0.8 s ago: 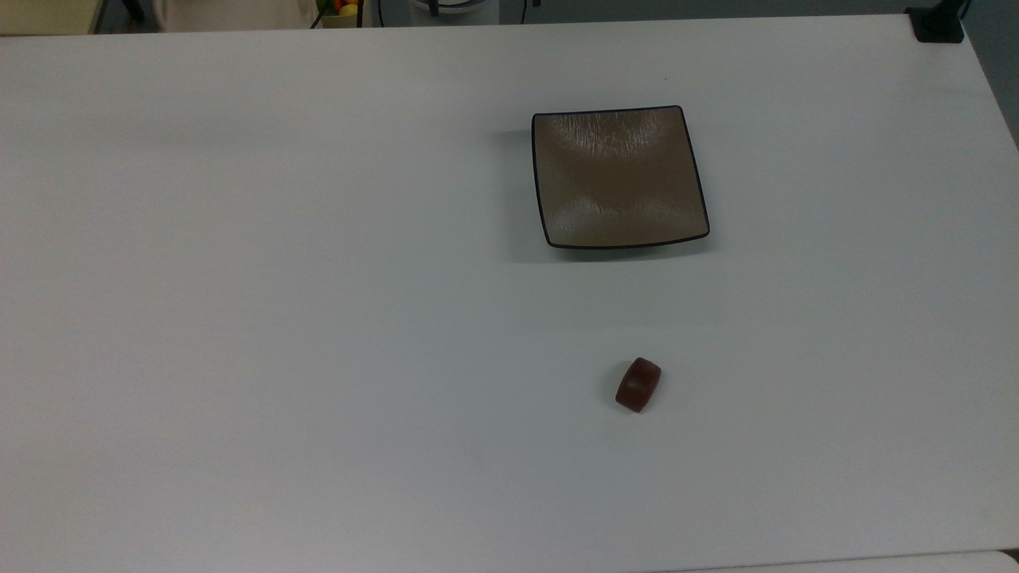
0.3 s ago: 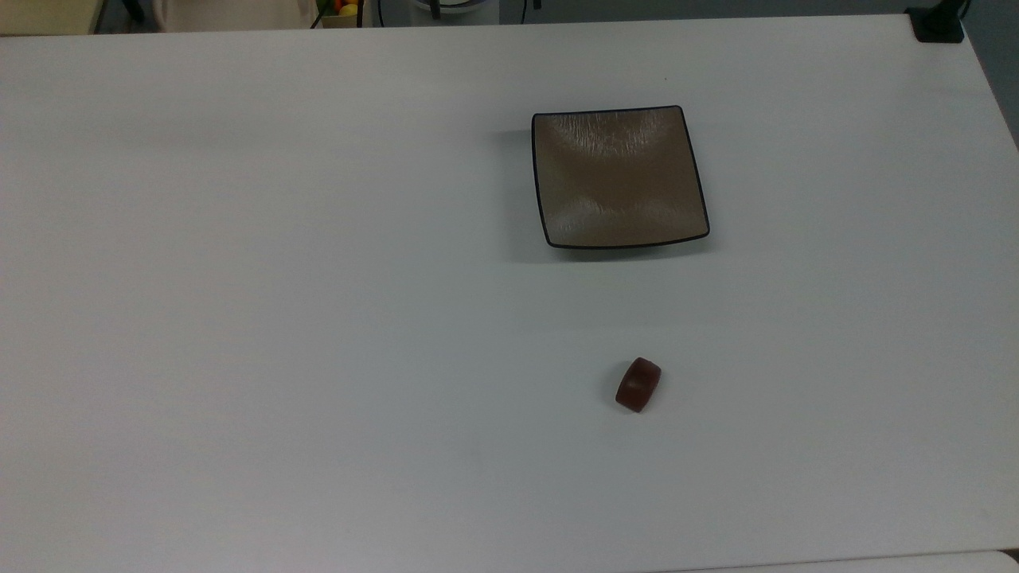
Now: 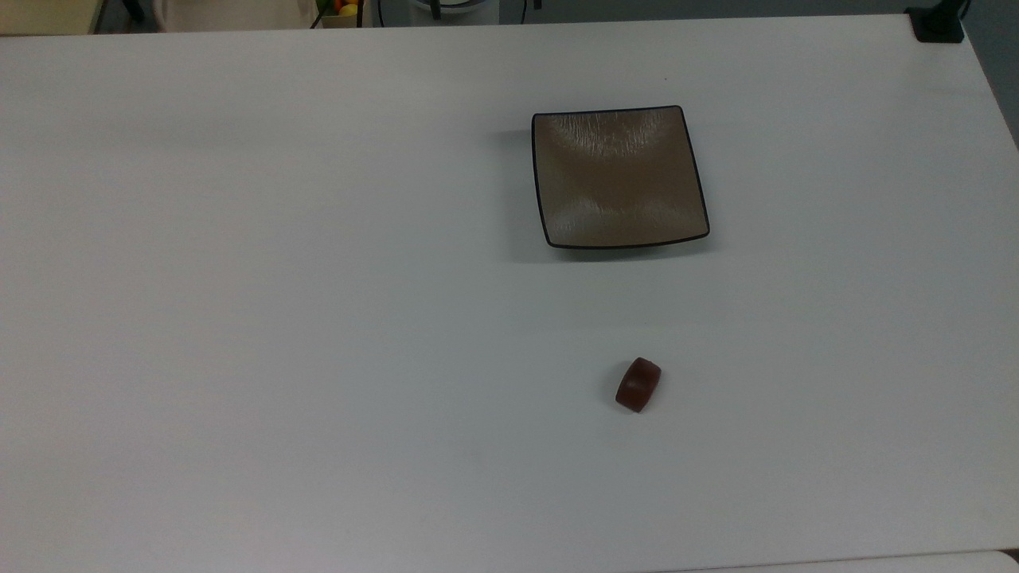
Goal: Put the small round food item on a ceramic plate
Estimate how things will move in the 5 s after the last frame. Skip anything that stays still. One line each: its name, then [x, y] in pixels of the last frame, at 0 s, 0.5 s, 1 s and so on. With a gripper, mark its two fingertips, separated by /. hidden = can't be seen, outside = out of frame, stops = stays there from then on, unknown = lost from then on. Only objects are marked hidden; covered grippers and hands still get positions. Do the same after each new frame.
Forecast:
gripper: [440, 13]/[531, 4] [442, 42]/[533, 40] [462, 106]/[546, 128] [551, 243]/[625, 278] [598, 314]/[668, 348] [611, 334]/[679, 368] [607, 351]/[673, 385] [610, 362]/[676, 395] [617, 367]/[681, 397] [625, 378]/[666, 397] [638, 388]/[651, 394]

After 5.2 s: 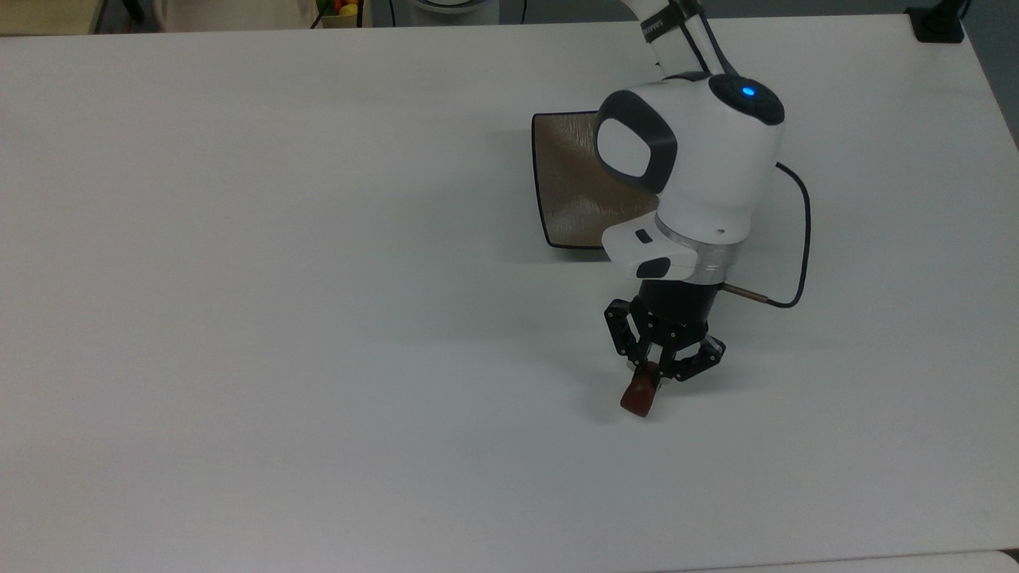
small reddish-brown food item: [642, 390] [624, 360] [597, 242] [577, 156] [578, 134] [609, 158] [623, 180] [625, 190] stops
gripper: [638, 387]/[651, 394] [618, 358]/[635, 366] [587, 239]/[606, 243] [564, 149]/[583, 147] [567, 126]/[584, 124] [601, 156]/[617, 153] [621, 184]/[636, 182] [618, 187]/[633, 185] [604, 187]/[644, 181] [594, 169]/[664, 160] [538, 79]/[621, 77]

